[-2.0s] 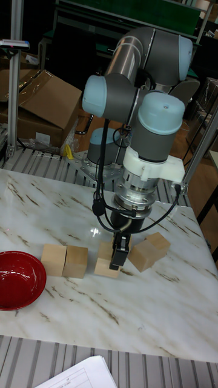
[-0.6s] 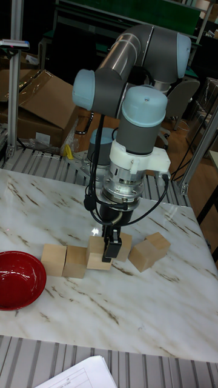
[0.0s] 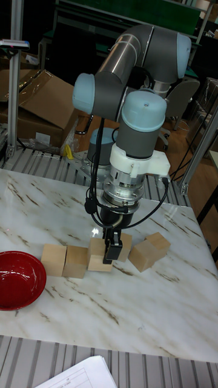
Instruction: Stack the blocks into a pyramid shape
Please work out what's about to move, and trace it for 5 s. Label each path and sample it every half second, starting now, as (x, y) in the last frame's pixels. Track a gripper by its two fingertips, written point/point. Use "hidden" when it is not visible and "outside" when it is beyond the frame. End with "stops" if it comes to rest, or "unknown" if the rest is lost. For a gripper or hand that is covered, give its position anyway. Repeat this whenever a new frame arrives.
light wooden block: (101, 255) (100, 256) (100, 258) (100, 259) (100, 259) (99, 260) (97, 260) (96, 260) (95, 260) stops
light wooden block: (53, 260) (53, 260) (53, 260) (53, 260) (53, 260) (53, 259) (52, 259) (51, 258) stops
darker wooden block: (75, 262) (75, 262) (75, 262) (75, 262) (75, 262) (75, 261) (73, 261) (72, 261) (72, 261) stops
black two-finger gripper: (107, 262)/(108, 245) (107, 264)/(107, 246) (106, 265)/(107, 248) (106, 266)/(106, 249) (105, 267)/(106, 250) (104, 267)/(105, 250) (103, 268)/(103, 250) (101, 268)/(102, 250) (100, 268)/(101, 250) stops

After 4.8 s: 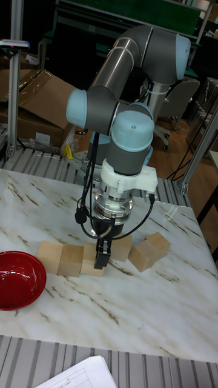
light wooden block: (93, 259) (93, 260) (92, 261) (92, 262) (92, 263) (92, 264) (93, 266) stops
black two-finger gripper: (98, 268)/(100, 250) (98, 269)/(100, 251) (97, 270)/(100, 252) (97, 271)/(99, 253) (97, 272)/(99, 255) (97, 273)/(100, 256) (98, 275)/(100, 257) stops

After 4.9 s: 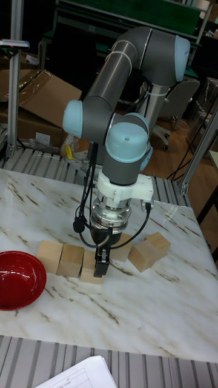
black two-finger gripper: (98, 276)/(99, 258) (97, 275)/(99, 255) (97, 274)/(99, 252) (98, 270)/(100, 248) (101, 268)/(102, 252) (103, 266)/(105, 255) (106, 263)/(107, 259) (111, 267)/(112, 263) (113, 270)/(114, 267) (113, 274)/(114, 271) (113, 278)/(113, 275)

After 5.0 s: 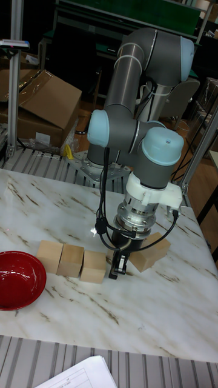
black two-finger gripper: (113, 278)/(113, 275) (110, 280)/(110, 277) (108, 280)/(108, 277) (106, 280)/(107, 277) (105, 279)/(106, 276) (107, 277)/(108, 274) (109, 275)/(110, 272) (110, 269)/(110, 266) (110, 263)/(111, 260) (119, 263)/(120, 260) (121, 263)/(122, 260)

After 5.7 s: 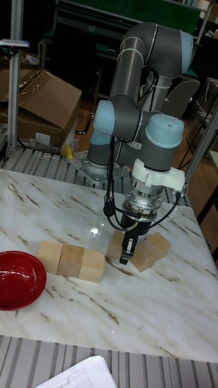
black two-finger gripper: (123, 263)/(124, 260) (122, 263)/(122, 260) (120, 263)/(121, 260) (119, 263)/(119, 259) (121, 255)/(121, 252) (123, 247)/(123, 245) (124, 247)/(124, 241) (123, 251)/(124, 238) (122, 252)/(122, 235) (121, 252)/(121, 233) (121, 252)/(121, 233)

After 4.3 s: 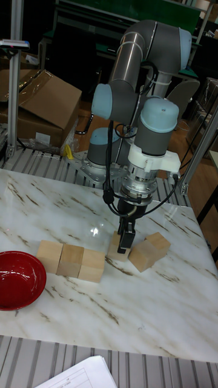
light wooden block: (120, 246) (120, 246) (120, 246) (120, 247) (120, 247) (120, 247) (120, 247) (120, 246) (124, 243) (126, 237) (124, 229)
black two-finger gripper: (121, 252)/(121, 233) (121, 252)/(121, 233) (122, 252)/(122, 233) (121, 252)/(121, 234) (119, 253)/(120, 236) (118, 254)/(119, 238) (117, 253)/(119, 237) (116, 251)/(118, 236) (120, 247)/(122, 232) (121, 242)/(124, 227) (119, 233)/(121, 219)

